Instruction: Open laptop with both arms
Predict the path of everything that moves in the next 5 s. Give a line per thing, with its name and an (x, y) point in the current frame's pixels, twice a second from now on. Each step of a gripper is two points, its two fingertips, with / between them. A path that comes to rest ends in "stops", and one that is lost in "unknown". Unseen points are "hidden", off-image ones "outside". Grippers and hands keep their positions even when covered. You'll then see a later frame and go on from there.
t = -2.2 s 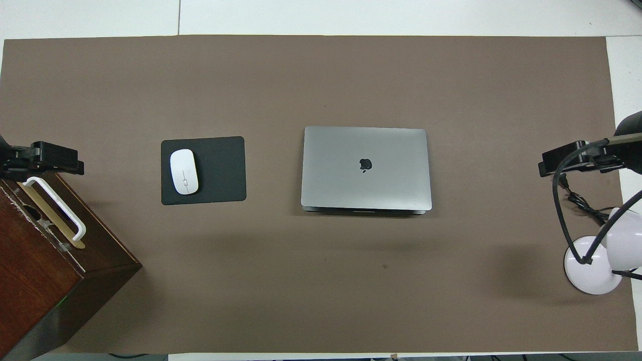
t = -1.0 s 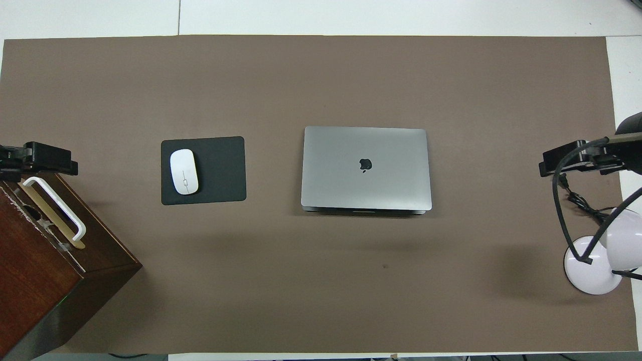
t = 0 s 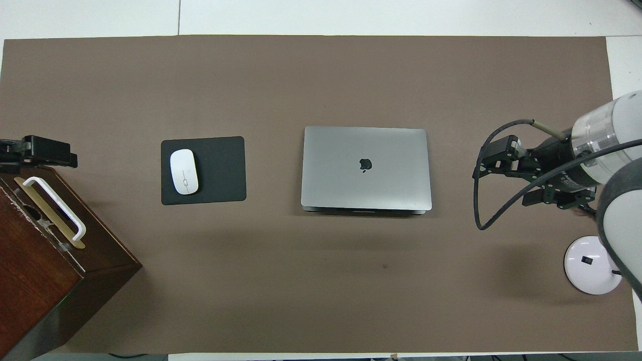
robot's left gripper: (71, 160)/(17, 167) (53, 155)/(37, 158) (47, 157)/(46, 157) (51, 146)/(51, 146) (110, 154)/(110, 154) (168, 167)/(167, 167) (206, 182)/(206, 182) (240, 193)/(240, 193) (261, 196)/(261, 196) (274, 200)/(273, 200) (291, 218)/(291, 218)
robot's right gripper: (523, 198)/(477, 174) (484, 204)/(445, 176) (456, 214)/(422, 183) (446, 220)/(414, 187) (428, 220)/(402, 184) (405, 215)/(386, 178) (390, 214)/(377, 177) (383, 216)/(371, 181) (374, 219)/(364, 186) stops

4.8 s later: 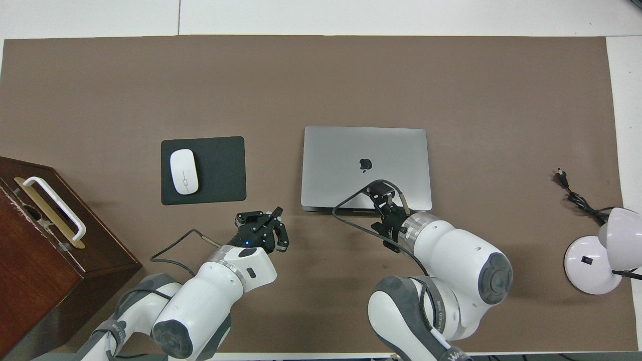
robot's left gripper: (281, 209)/(280, 209) (296, 221)/(296, 221) (300, 217)/(299, 217) (306, 209)/(306, 209) (309, 206)/(308, 206) stops
robot's right gripper: (374, 222)/(365, 190) (370, 223)/(361, 191) (369, 224)/(360, 193) (369, 223)/(360, 191) (368, 223)/(359, 192) (369, 223)/(359, 192) (369, 222)/(359, 192) (369, 220)/(359, 189) (366, 216)/(356, 186) (366, 207)/(356, 176) (361, 196)/(350, 165)

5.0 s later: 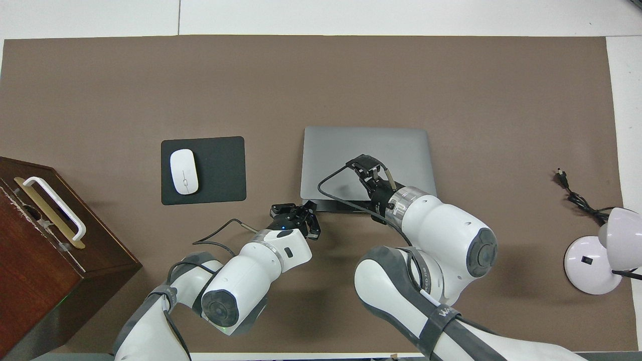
silver laptop: (367, 169) (368, 169) (368, 169) (368, 163) (368, 155) stops
robot's right gripper: (360, 194)/(350, 163) (362, 162)/(352, 129) (370, 140)/(359, 108) (375, 122)/(363, 89) (380, 109)/(367, 75) (384, 102)/(372, 67) (384, 101)/(373, 66) (380, 102)/(368, 68) (374, 126)/(354, 94) (428, 155)/(392, 136) (522, 151)/(477, 147)

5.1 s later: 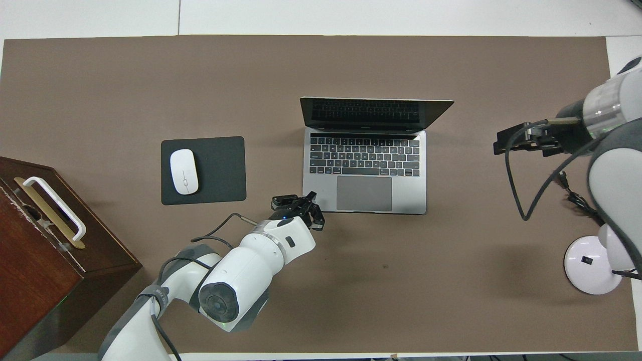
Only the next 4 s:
robot's left gripper: (314, 193)/(314, 193) (302, 193)/(301, 193) (274, 183)/(274, 183) (224, 190)/(224, 190) (176, 201)/(151, 193) (135, 209)/(83, 199) (73, 205)/(19, 205) (45, 195)/outside (54, 193)/outside
robot's right gripper: (543, 150)/(497, 148) (563, 155)/(514, 157) (577, 162)/(528, 164) (587, 167)/(537, 169) (597, 163)/(546, 165) (615, 158)/(563, 157) (624, 158)/(571, 159) (629, 153)/(573, 155) (629, 153)/(573, 155)

